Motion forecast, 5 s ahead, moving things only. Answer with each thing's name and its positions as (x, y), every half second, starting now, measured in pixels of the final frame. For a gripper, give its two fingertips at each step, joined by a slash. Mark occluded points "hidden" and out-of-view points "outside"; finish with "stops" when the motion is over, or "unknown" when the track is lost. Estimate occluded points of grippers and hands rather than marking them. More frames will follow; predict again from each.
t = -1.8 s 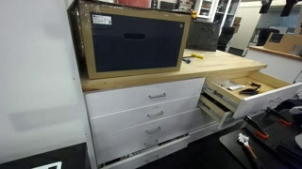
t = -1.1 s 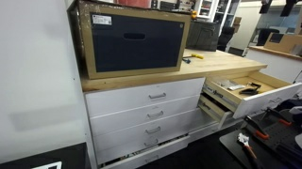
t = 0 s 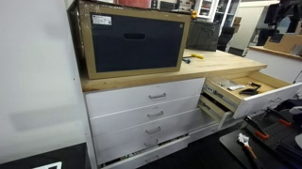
gripper: (288, 33)/(270, 36) (294, 36)/(276, 40) (293, 44)/(278, 51) (291, 52)/(277, 58) (289, 59)/(276, 65) (291, 65)/(277, 71) (294, 73)/(287, 77) (291, 83)/(291, 83) (293, 86)/(292, 87) (292, 90)/(292, 91) (287, 91)/(287, 91)

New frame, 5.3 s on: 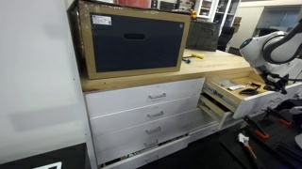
gripper: (284, 93)/(283, 94) (274, 82)/(270, 85) (274, 68)/(265, 72) (285, 69)/(273, 74) (290, 72)/(277, 76) (297, 78)/(281, 83) stops

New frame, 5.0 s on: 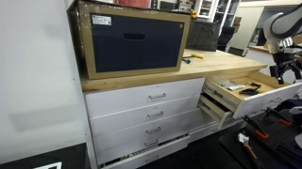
white wooden drawer with metal handle: (252, 93) (252, 93) (252, 93) (252, 93) (252, 93) (249, 92) (246, 90) (242, 88) (239, 86) (236, 84) (232, 81)
gripper: (297, 80)/(281, 84) (290, 80)/(275, 84) (284, 85)/(270, 88) (280, 91)/(272, 93) (270, 96)/(270, 96) (268, 97)/(268, 97) (259, 91)/(258, 91) (255, 89)/(254, 89) (249, 86)/(249, 86) (244, 83)/(244, 83) (238, 79)/(238, 79)

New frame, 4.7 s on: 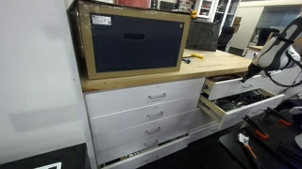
white wooden drawer with metal handle: (235, 83) (231, 81) (229, 80) stops
gripper: (243, 82)/(243, 82) (235, 78)/(235, 78) (232, 79)/(232, 79) (232, 79)/(232, 79) (232, 79)/(231, 79) (232, 79)/(232, 79) (233, 77)/(233, 77) stops

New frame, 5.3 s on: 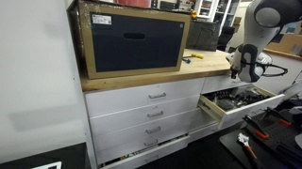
gripper: (232, 75)/(232, 76) (235, 81)/(235, 81) (242, 87)/(242, 87) (233, 84)/(233, 84) (226, 83)/(226, 83) (229, 90)/(229, 90) (230, 89)/(230, 89) (226, 84)/(226, 84) (224, 77)/(224, 77) (228, 69)/(228, 69) (241, 66)/(241, 66)

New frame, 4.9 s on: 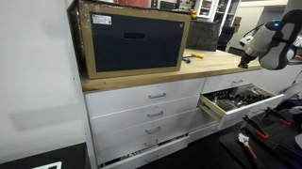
gripper: (239, 66)/(239, 66) (254, 73)/(254, 73) (267, 78)/(267, 78) (272, 78)/(272, 79) (271, 72)/(271, 72) (264, 75)/(264, 75) (260, 77)/(259, 77) (260, 77)/(259, 77) (260, 77)/(259, 77) (260, 77)/(259, 77) (265, 73)/(262, 75)

